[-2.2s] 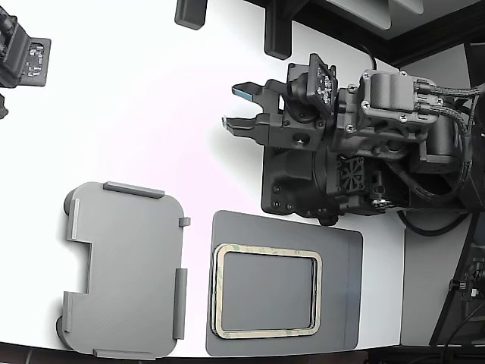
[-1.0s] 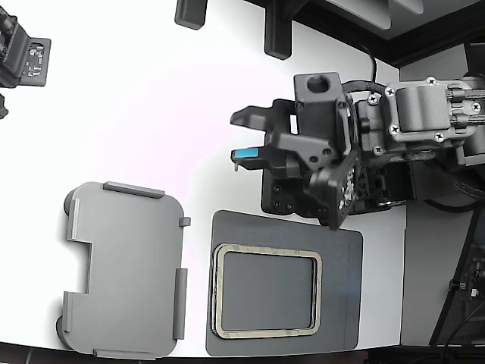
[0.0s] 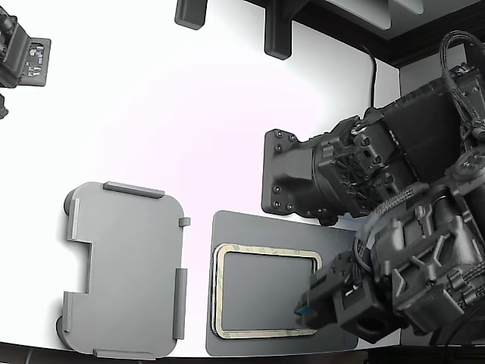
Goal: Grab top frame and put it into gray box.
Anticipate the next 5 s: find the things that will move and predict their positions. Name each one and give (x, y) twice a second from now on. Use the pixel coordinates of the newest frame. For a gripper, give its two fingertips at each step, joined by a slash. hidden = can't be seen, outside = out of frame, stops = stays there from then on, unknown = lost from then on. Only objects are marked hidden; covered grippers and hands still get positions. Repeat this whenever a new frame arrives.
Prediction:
black robot gripper: (301, 299)/(295, 311) (304, 303)/(303, 321) (304, 310)/(306, 334) (300, 322)/(303, 351) (298, 323)/(300, 353) (298, 316)/(298, 345) (295, 321)/(294, 347) (291, 326)/(290, 349) (289, 328)/(288, 349) (287, 328)/(286, 344) (291, 330)/(289, 342)

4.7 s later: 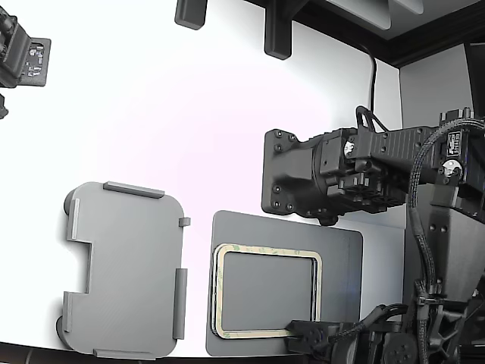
beige rectangular frame: (268, 291) (282, 288) (297, 291) (273, 314) (219, 320) (166, 297) (144, 283) (135, 279) (132, 275) stops
black robot gripper: (286, 328)/(285, 341) (295, 331)/(293, 342) (292, 342)/(290, 349) (258, 302)/(260, 310) (226, 263)/(225, 272) (200, 257)/(201, 264) (186, 250)/(187, 257) (177, 252)/(179, 259) (174, 248)/(176, 255) stops

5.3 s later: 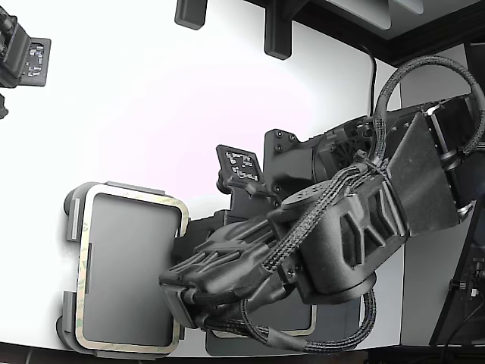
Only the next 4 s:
black robot gripper: (173, 246)/(174, 253) (172, 245)/(173, 252) (170, 244)/(172, 251) (169, 244)/(171, 251) (168, 245)/(170, 252) (168, 245)/(172, 254) (159, 224)/(169, 233) (196, 121)/(184, 146) (226, 82)/(213, 116)

